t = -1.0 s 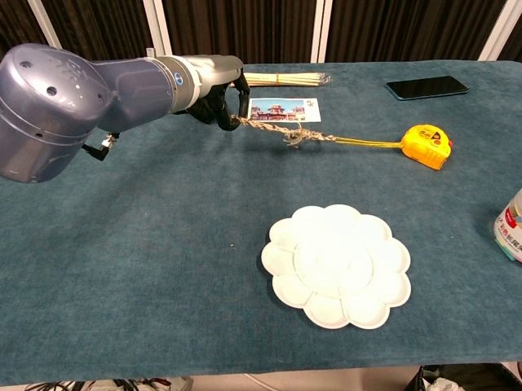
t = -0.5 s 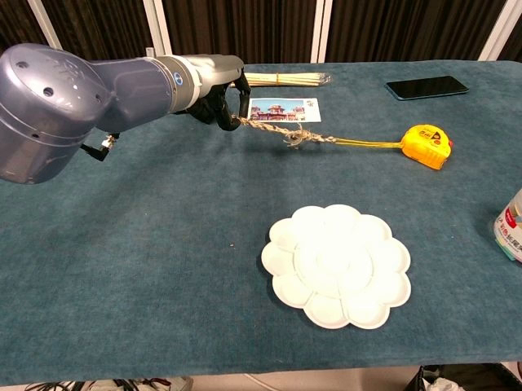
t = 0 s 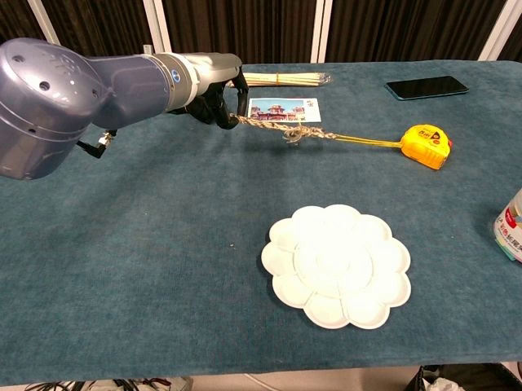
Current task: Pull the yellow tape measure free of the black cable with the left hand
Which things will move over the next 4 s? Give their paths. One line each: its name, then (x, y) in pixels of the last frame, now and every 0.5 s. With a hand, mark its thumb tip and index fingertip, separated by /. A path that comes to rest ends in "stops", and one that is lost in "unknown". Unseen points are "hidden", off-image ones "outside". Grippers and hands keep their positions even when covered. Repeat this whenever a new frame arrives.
yellow tape measure: (425, 147) (424, 146) (353, 136) (248, 130) (165, 136) (98, 146) (85, 148) stops
knotted twine rope: (285, 129) (283, 130) (214, 107) (97, 110) (20, 138) hidden hidden (26, 170) (26, 170)
left robot hand: (233, 123)/(241, 117) (230, 125)/(237, 120) (154, 95)/(164, 89) (49, 87)/(61, 82) outside outside outside outside outside

